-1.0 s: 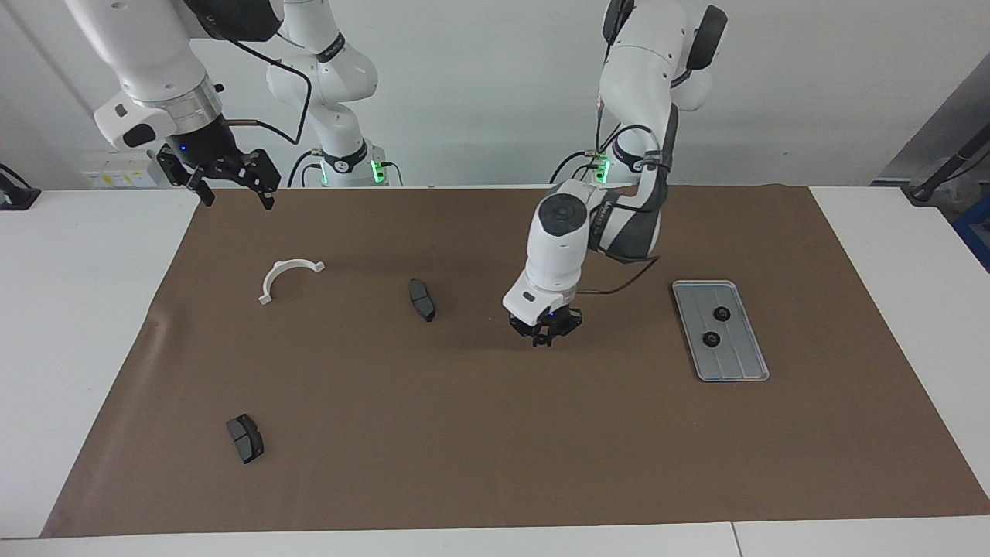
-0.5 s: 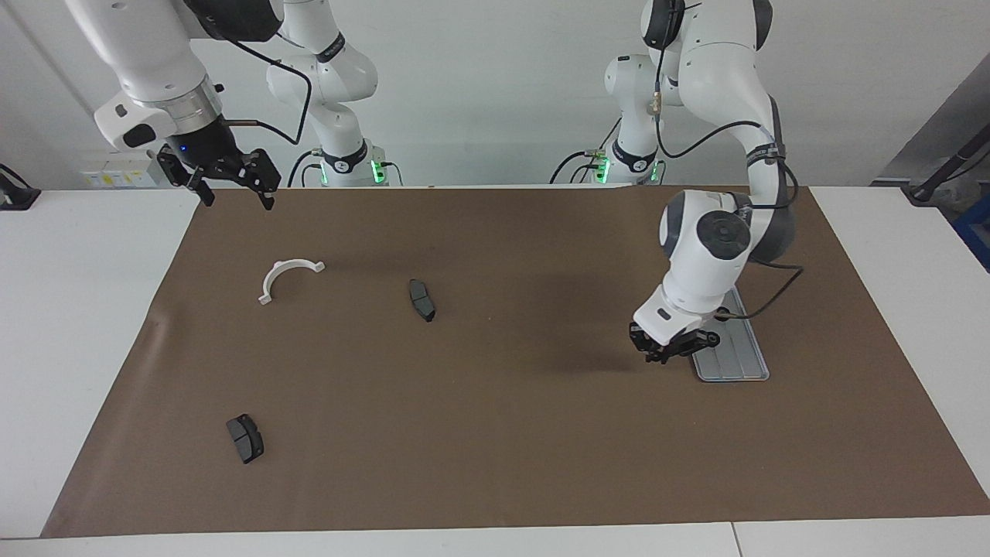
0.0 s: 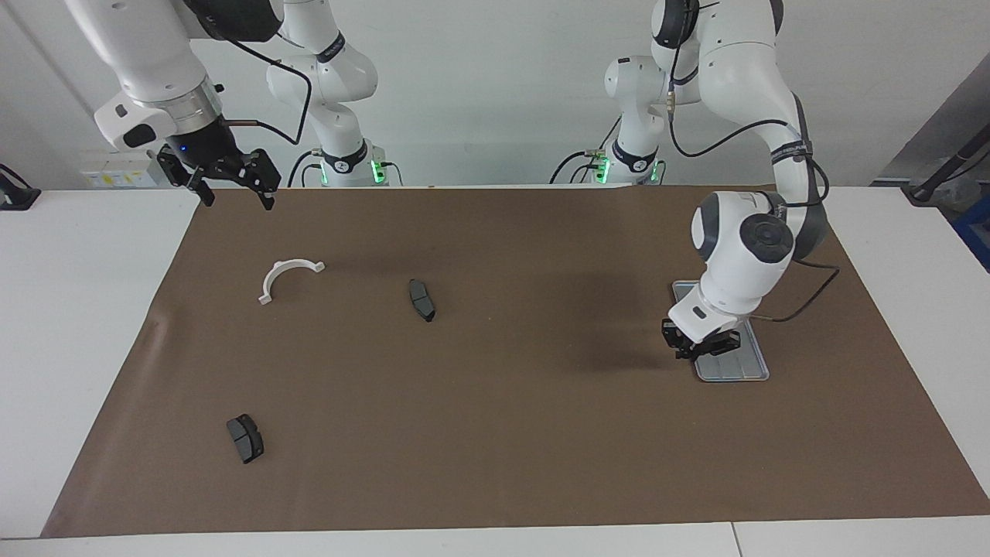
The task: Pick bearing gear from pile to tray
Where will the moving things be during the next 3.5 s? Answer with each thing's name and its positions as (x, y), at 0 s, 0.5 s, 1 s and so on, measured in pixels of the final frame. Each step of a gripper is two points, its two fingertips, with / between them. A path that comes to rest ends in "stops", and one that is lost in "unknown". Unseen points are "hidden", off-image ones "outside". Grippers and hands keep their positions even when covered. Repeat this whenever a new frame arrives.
small black bearing gear: (685, 356) (721, 353) (736, 351) stops
robot's left gripper: (719, 352)/(731, 355) (738, 352)/(749, 356) (732, 348)/(755, 355) (748, 312)/(774, 319) (747, 256)/(791, 267) (708, 216)/(764, 226) (718, 202)/(776, 210) (726, 204)/(783, 211)

